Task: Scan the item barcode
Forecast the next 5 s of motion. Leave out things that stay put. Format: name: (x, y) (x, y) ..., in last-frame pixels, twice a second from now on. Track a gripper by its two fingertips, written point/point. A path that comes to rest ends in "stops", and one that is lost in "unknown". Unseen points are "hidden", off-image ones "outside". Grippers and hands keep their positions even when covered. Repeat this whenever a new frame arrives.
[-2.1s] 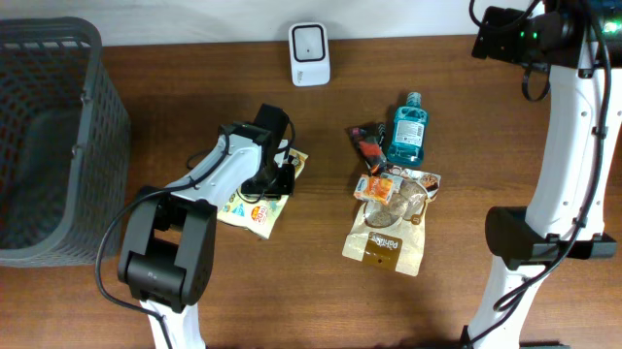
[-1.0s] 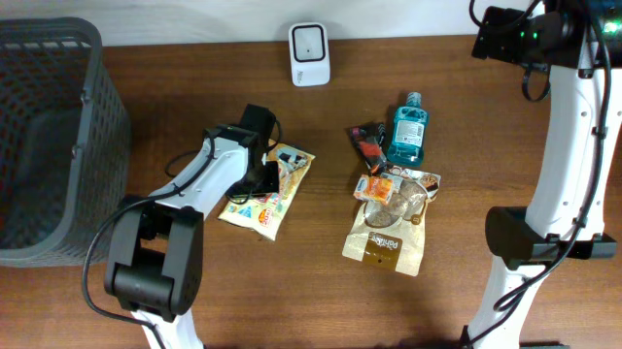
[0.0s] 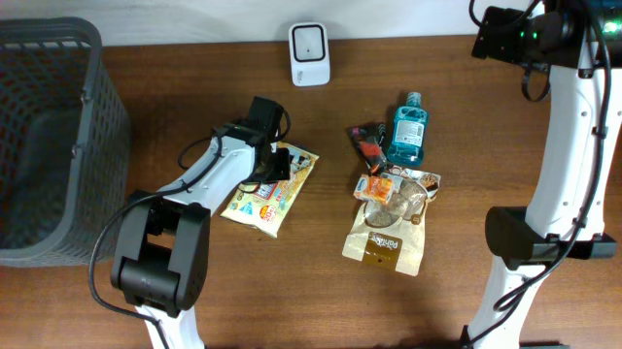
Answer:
robot's left gripper: (275, 178)/(275, 178) (266, 195)/(266, 195) (262, 223)/(262, 223) (276, 157)/(276, 157) (295, 189)/(295, 189) (271, 189)/(271, 189) (277, 221)/(277, 221) (285, 159)/(285, 159) (287, 164)/(287, 164) (325, 178)/(325, 178) (284, 176)/(284, 176)

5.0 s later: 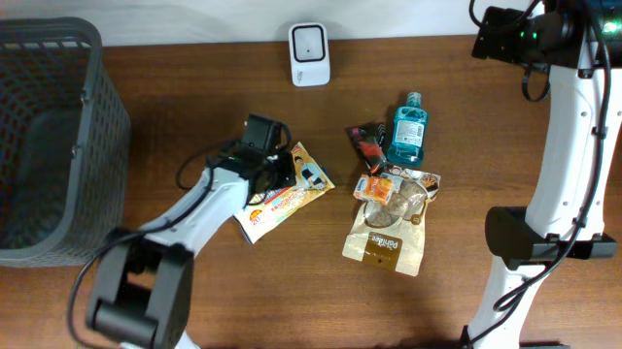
yellow wet wipes pack: (281, 192) (281, 192) (281, 192) (281, 192) (281, 192) (280, 176) stops
robot's left gripper: (284, 176)/(284, 176) (320, 214)/(320, 214) (259, 192)/(259, 192) (255, 218)/(255, 218) (264, 222)/(264, 222) (252, 198)/(252, 198) (264, 180)/(264, 180) (303, 168)/(303, 168) (310, 176)/(310, 176) (311, 169)/(311, 169) (253, 163)/(253, 163)

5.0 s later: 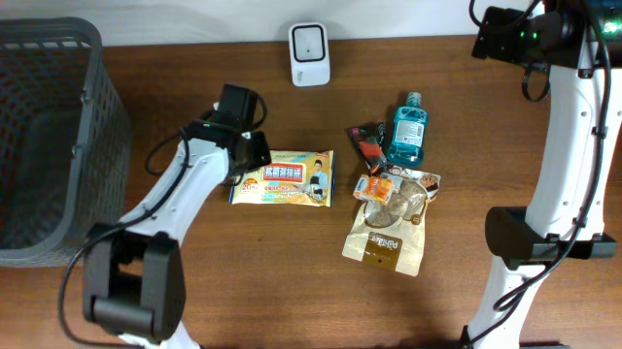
robot's left gripper: (253, 163)/(253, 163) (254, 183)/(254, 183) (223, 158)/(254, 150) (175, 178)/(225, 161) (167, 188)/(217, 168) stops
robot's right gripper: (476, 46)/(536, 59) (476, 46)/(536, 59) (476, 46)/(536, 59) (476, 46)/(536, 59) (476, 46)/(536, 60) (466, 37)/(524, 51) (413, 48)/(466, 51) (371, 72)/(420, 58) (336, 117)/(372, 88) (305, 163)/(320, 125) (294, 182)/(297, 142)

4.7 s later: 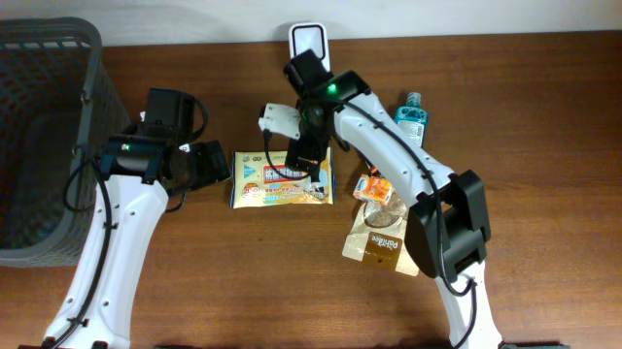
yellow wet wipes pack: (283, 177) (283, 177) (282, 180) (282, 184) (282, 187) (298, 151) (329, 98) (338, 79) (329, 88) (323, 92) (322, 94)
robot's right gripper: (293, 170)/(301, 130) (289, 186)/(291, 146) (284, 188)/(286, 156) (286, 193)/(292, 164) (289, 193)/(295, 172) (297, 165)/(297, 165) (348, 97)/(348, 97) (334, 87)/(334, 87) (324, 103)/(324, 103) (325, 100)/(325, 100) (327, 115)/(327, 115)

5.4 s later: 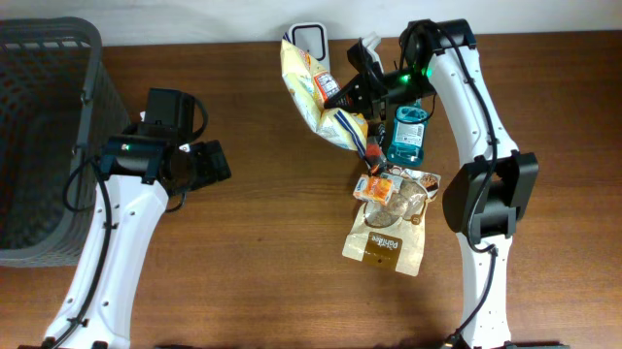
yellow wet wipes pack: (322, 97) (329, 122) (354, 83) (328, 46) (349, 52) (493, 57) (620, 142) (620, 180) stops
robot's right gripper: (324, 108)/(324, 108) (336, 126)/(336, 126) (360, 85)/(360, 85) (328, 48)/(328, 48) (335, 61)/(335, 61) (534, 49)/(534, 49) outside outside (506, 63)/(559, 95) (394, 125)/(441, 131) (366, 123)/(390, 122)

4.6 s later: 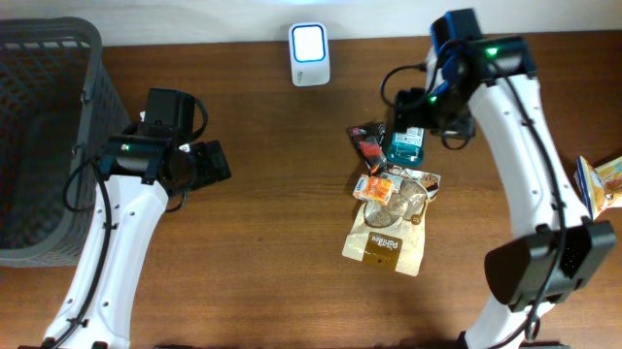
black and red packet: (369, 146) (369, 146) (369, 148) (368, 149) (367, 149) (367, 149) (367, 147) (363, 127) (341, 59) (325, 45) (313, 47)
robot's right gripper: (390, 132)/(430, 135) (366, 125)/(390, 124) (363, 149)/(385, 146) (359, 159)/(375, 155) (361, 152)/(374, 150) (357, 145)/(379, 144) (359, 154)/(375, 154) (361, 134)/(365, 134) (342, 73)/(342, 73) (298, 27)/(299, 27) (297, 59)/(297, 59)

